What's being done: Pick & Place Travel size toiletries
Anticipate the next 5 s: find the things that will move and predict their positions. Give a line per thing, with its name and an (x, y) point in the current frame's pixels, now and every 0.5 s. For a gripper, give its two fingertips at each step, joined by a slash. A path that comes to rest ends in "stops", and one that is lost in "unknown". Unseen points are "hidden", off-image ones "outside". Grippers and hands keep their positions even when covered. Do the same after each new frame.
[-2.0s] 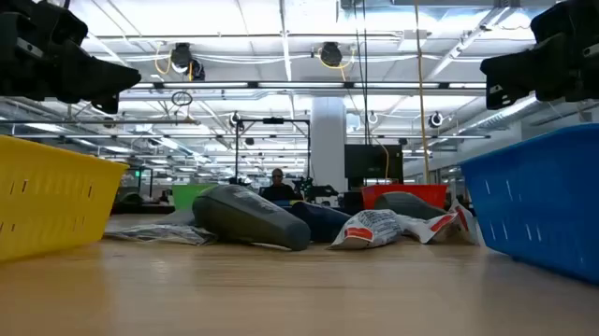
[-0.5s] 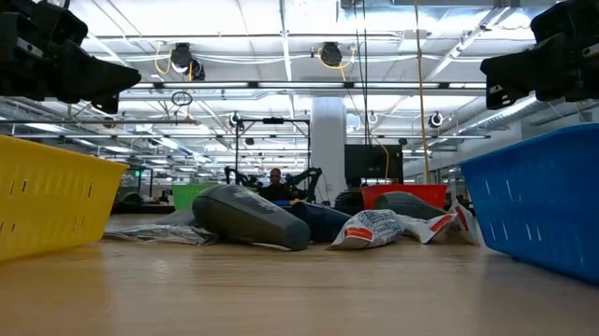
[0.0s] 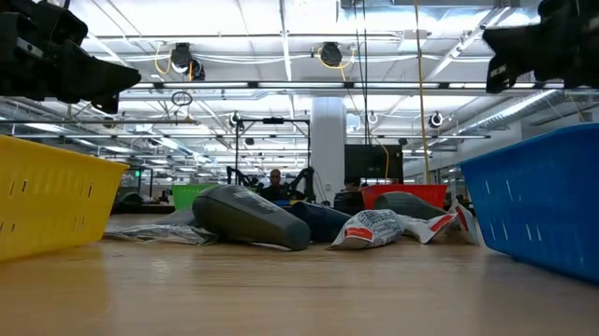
dark gray toiletry bottle: (410, 209) (410, 209) (410, 209) (410, 209) (421, 209) (425, 175) (403, 154) (387, 174) hidden hidden hidden
robot's left gripper: (140, 74)/(138, 72) (141, 68)/(139, 66) (141, 27)/(139, 25) (144, 36)/(142, 34) (144, 37)/(143, 34) (145, 38)/(143, 36) (145, 38)/(143, 36) (145, 38)/(143, 36) (145, 38)/(143, 36) (155, 47)/(154, 45) (196, 132)/(197, 131)
robot's right gripper: (484, 49)/(484, 50) (482, 30)/(481, 30) (431, 111)/(427, 114) (415, 173)/(401, 170) (419, 217)/(404, 207) (412, 190)/(400, 185) (359, 127)/(365, 127) (372, 152)/(384, 154) (375, 164)/(386, 166) (352, 108)/(353, 114) (338, 149)/(340, 149)

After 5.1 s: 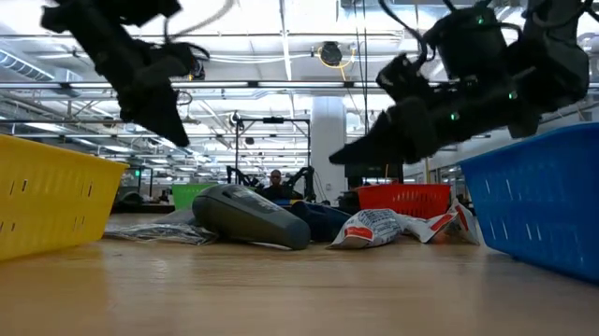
small gray plastic packet: (183, 219) (183, 219) (183, 219) (185, 220) (189, 170) (227, 139) (219, 172) hidden hidden hidden hidden
robot's left gripper: (190, 148)/(191, 148) (163, 201)/(175, 192) (166, 214)/(200, 203) (178, 232)/(202, 225) (180, 188)/(192, 181) (234, 135)/(242, 131) (225, 186)/(233, 185) (218, 199)/(232, 198) (227, 173)/(243, 167) (272, 100)/(278, 89) (303, 105)/(308, 94)
robot's right gripper: (338, 163)/(340, 162) (339, 196)/(341, 192) (341, 208)/(343, 203) (341, 207)/(343, 202) (342, 208)/(343, 203) (342, 208)/(343, 203) (342, 208)/(344, 203) (342, 208)/(344, 203) (342, 208)/(344, 203) (341, 205)/(343, 200) (340, 141)/(342, 142)

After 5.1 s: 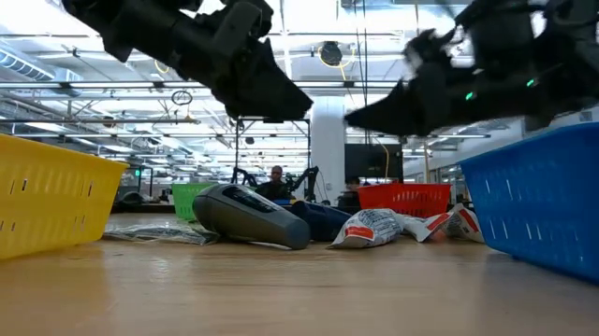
white and red toothpaste tube: (465, 225) (465, 225) (465, 225) (462, 223) (467, 202) (520, 115) (563, 45) hidden hidden hidden hidden
robot's left gripper: (306, 112)/(311, 102) (298, 163)/(310, 154) (303, 174)/(313, 165) (305, 171)/(316, 162) (305, 169)/(316, 161) (303, 172)/(313, 164) (303, 171)/(313, 163) (303, 171)/(313, 163) (291, 137)/(298, 129) (186, 170)/(181, 165) (265, 203)/(267, 203)
robot's right gripper: (353, 120)/(355, 122) (433, 75)/(427, 89) (476, 159)/(457, 173) (476, 221)/(433, 216) (450, 205)/(445, 204) (502, 94)/(498, 101) outside outside (508, 18)/(470, 60) (388, 115)/(384, 123) (368, 151)/(367, 157)

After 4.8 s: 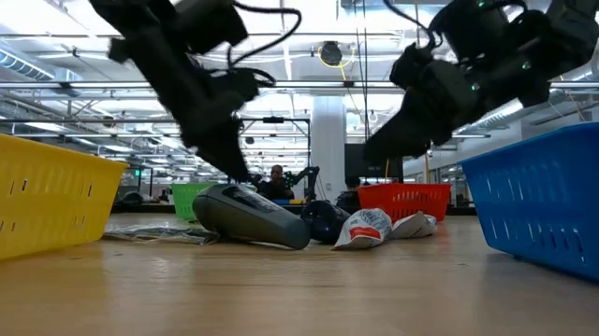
red plastic basket: (404, 203) (404, 203) (404, 203) (409, 197) (413, 190) (417, 191) (422, 196) (426, 201) (420, 203) (414, 203) (413, 203)
robot's left gripper: (248, 181)/(253, 180) (306, 213)/(306, 213) (292, 188)/(292, 188) (331, 215)/(331, 215) (317, 207)/(317, 207) (310, 236)/(310, 236) (318, 247)/(318, 247) (329, 238)/(329, 237) (331, 235)/(332, 235) stops
robot's right gripper: (368, 146)/(367, 154) (371, 149)/(369, 156) (376, 160)/(374, 167) (379, 180)/(377, 184) (375, 195)/(372, 196) (360, 221)/(361, 229) (359, 217)/(364, 231) (392, 170)/(392, 185) (459, 196)/(456, 193) (428, 187)/(428, 190) (392, 217)/(397, 228)

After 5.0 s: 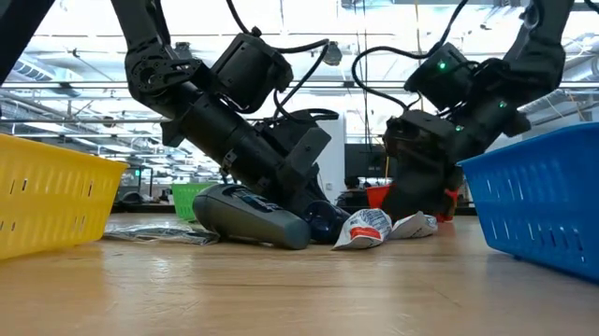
black comb in clear wrapper: hidden hidden hidden hidden (360, 205) (353, 158) (361, 161) (360, 170) (363, 174) (371, 178) (373, 175)
robot's left gripper: (333, 232)/(334, 232) (341, 229)/(341, 228) (355, 253)/(356, 253) (361, 245)/(362, 245) (332, 173)/(334, 171) (321, 139)/(338, 129) (338, 122)/(353, 109) (327, 159)/(344, 137) (340, 140)/(361, 116) (344, 184)/(367, 167) (356, 173)/(357, 172)
robot's right gripper: (392, 217)/(397, 228) (390, 221)/(400, 240) (379, 209)/(388, 230) (387, 225)/(388, 227) (376, 204)/(376, 204) (358, 141)/(358, 141) (367, 150)/(367, 150) stops

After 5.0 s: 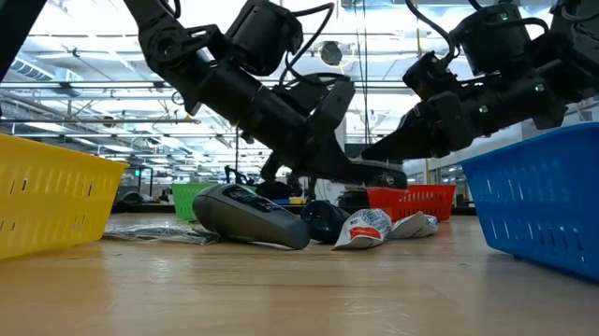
navy blue bottle: (327, 222) (327, 222) (327, 222) (327, 222) (327, 222) (327, 222) (327, 222) (327, 222) (329, 222) (340, 222) (358, 220)
black comb in clear wrapper: (373, 175) (305, 119) (91, 25) (13, 80) (17, 106) hidden hidden hidden hidden hidden hidden
gray labeled body wash bottle: (250, 217) (250, 217) (250, 217) (250, 217) (250, 217) (250, 217) (250, 217) (250, 217) (253, 217) (266, 216) (295, 189)
robot's left gripper: (356, 173)/(357, 172) (277, 110)/(277, 110) outside outside outside outside (214, 91)/(223, 77) (239, 162)/(245, 160) (264, 155)/(241, 145) (249, 220)/(206, 228) (269, 194)/(262, 199)
robot's right gripper: (367, 153)/(367, 153) (372, 52)/(370, 63) (392, 49)/(388, 62) (392, 49)/(388, 62) (392, 51)/(388, 63) (392, 55)/(388, 66) (392, 62)/(388, 71) (392, 67)/(389, 75) (393, 77)/(389, 84) (393, 77)/(389, 83) (399, 103)/(393, 108)

